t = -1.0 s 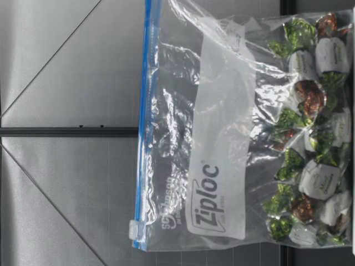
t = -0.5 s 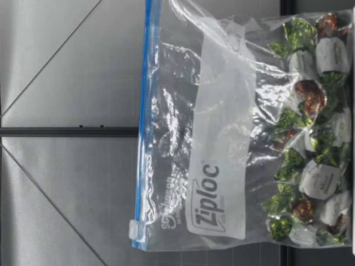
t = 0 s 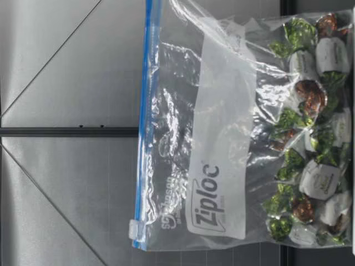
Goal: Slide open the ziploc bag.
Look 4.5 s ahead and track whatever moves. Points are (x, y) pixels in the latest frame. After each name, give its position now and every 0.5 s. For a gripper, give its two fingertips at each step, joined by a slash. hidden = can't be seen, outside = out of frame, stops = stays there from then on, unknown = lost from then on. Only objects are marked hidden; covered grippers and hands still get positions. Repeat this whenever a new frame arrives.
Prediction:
left gripper: outside (0, 142)/(3, 138) (57, 187)/(66, 178) (115, 233)/(129, 219) (137, 230)/(142, 219) (144, 199)/(148, 193) (151, 106)/(153, 102) (151, 32)/(148, 32) (157, 22)/(154, 24) (108, 36)/(119, 40)
right gripper: outside (152, 254)/(172, 248) (154, 244)/(166, 242) (156, 233)/(160, 236) (156, 233)/(160, 236) (160, 236)/(163, 239) (169, 245)/(172, 248) (170, 253)/(175, 254) (166, 256)/(180, 252) (112, 252)/(132, 244)

